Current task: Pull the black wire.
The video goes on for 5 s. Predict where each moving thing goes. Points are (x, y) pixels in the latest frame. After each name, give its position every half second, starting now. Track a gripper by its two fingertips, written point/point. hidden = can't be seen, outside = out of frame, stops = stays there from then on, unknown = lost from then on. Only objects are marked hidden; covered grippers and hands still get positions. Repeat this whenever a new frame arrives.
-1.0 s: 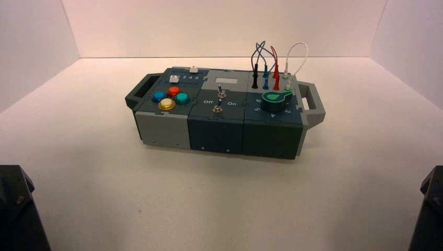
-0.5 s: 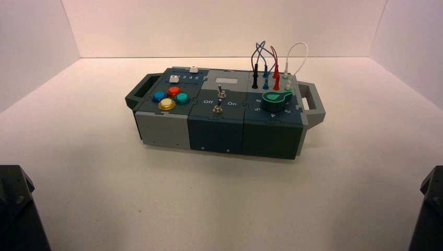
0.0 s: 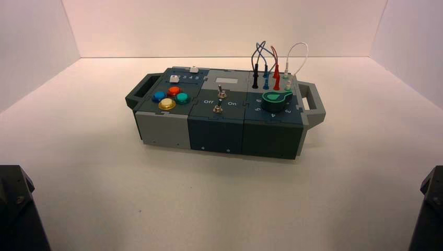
robot's left gripper: outside outside outside (211, 19)/(211, 19) (232, 42)/(257, 41) (234, 73)/(261, 76) (244, 68)/(271, 71) (240, 74)/(265, 78) (238, 67)/(262, 72) (241, 72)/(266, 77) (246, 71)/(271, 76)
robot's right gripper: outside outside (363, 4)/(363, 4) (339, 18)/(339, 18) (323, 30)/(323, 30) (317, 20)/(317, 20) (314, 30)/(314, 30) (313, 30)/(313, 30) (311, 36)/(311, 36) stops

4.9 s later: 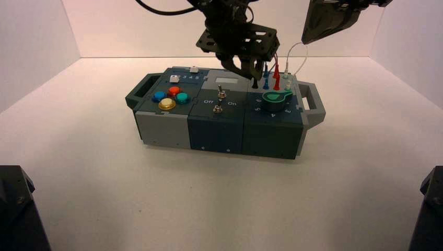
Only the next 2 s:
black wire with plugs: (257, 69) (257, 69) (257, 68) (259, 64) (261, 60)
robot's left gripper: (245, 74)/(269, 79) (249, 69)/(274, 74) (249, 76)/(270, 81) (256, 77)/(261, 78) (260, 61)/(265, 62)

